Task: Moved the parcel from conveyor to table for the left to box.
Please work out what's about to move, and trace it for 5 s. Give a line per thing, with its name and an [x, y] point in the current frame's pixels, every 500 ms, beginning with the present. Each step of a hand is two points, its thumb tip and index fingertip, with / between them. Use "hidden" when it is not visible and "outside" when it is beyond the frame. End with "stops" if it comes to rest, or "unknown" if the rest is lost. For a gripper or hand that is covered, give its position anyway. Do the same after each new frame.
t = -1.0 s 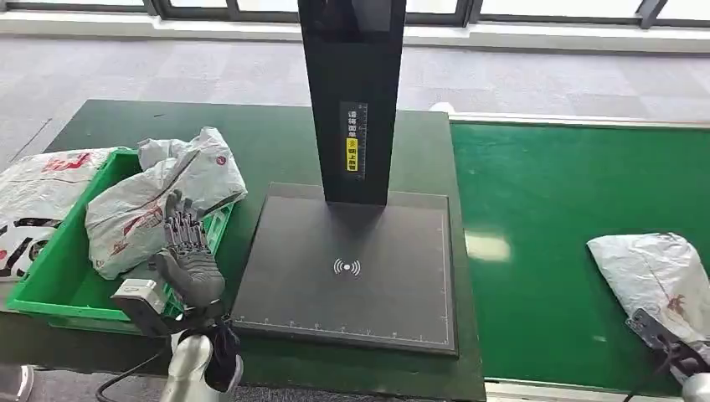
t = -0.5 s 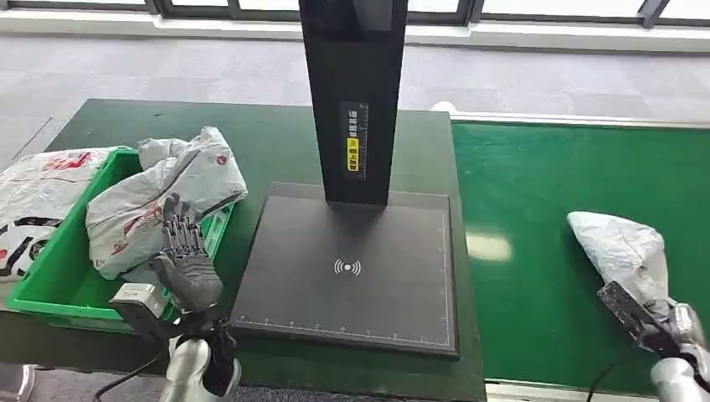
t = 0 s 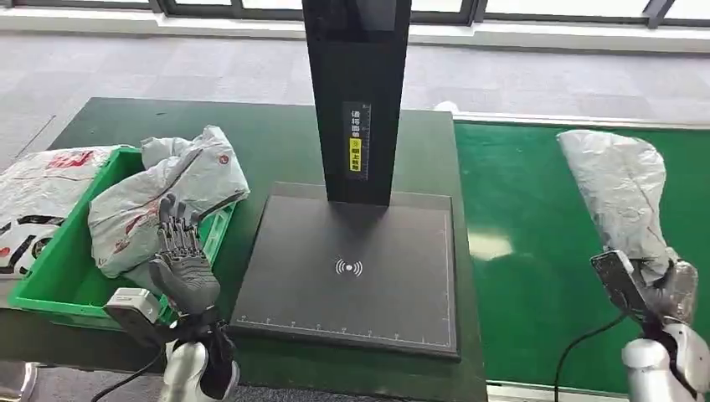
white plastic mailer parcel: [617, 201] [529, 212] [441, 222] [371, 231] [374, 231] [369, 254] [374, 258] stops
left robot hand: [154, 264]/[166, 199] [170, 258]/[181, 194] [185, 252]/[195, 189] [198, 246]/[207, 185] [202, 244]/[211, 184] [197, 243]/[204, 185] [184, 246]/[185, 179] [247, 270]/[250, 192] [362, 304]/[371, 213] [353, 288]/[389, 227] [367, 280]/[397, 243]
right robot hand: [637, 265]/[667, 258] [560, 278]/[588, 266] [483, 292]/[510, 274] [421, 300]/[446, 278] [420, 290]/[443, 262] [429, 289]/[469, 234] [433, 290]/[490, 232] [447, 300]/[520, 232] [468, 310]/[561, 231] [479, 297]/[585, 209] [476, 285]/[590, 192]

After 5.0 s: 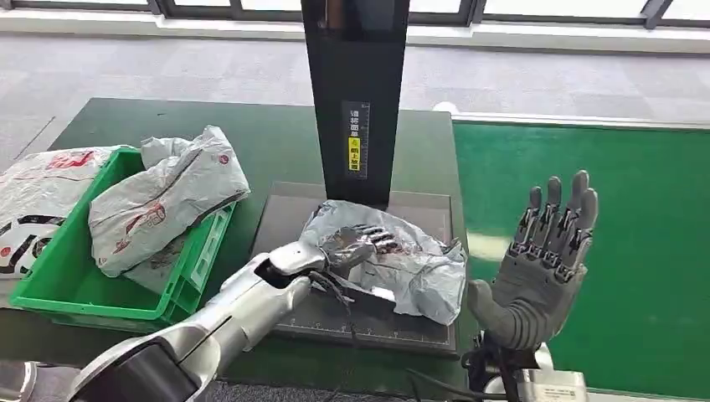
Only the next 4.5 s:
white plastic mailer parcel: [378, 259] [379, 262] [369, 262] [343, 224] [314, 176] [251, 130] [137, 86] [136, 116] [148, 139] [152, 147]
left robot hand: [367, 280]/[397, 243] [363, 282]/[400, 252] [353, 272]/[376, 247] [324, 239]/[329, 218] [290, 201]/[279, 183] [229, 167]/[209, 149] [129, 142]/[109, 116] [126, 166]/[104, 142] [136, 179]/[115, 158] [146, 181]/[119, 141]
right robot hand: [476, 285]/[590, 192] [476, 284]/[589, 190] [477, 284]/[586, 192] [479, 289]/[587, 199] [481, 296]/[588, 207] [484, 304]/[592, 216] [487, 314]/[598, 225] stops

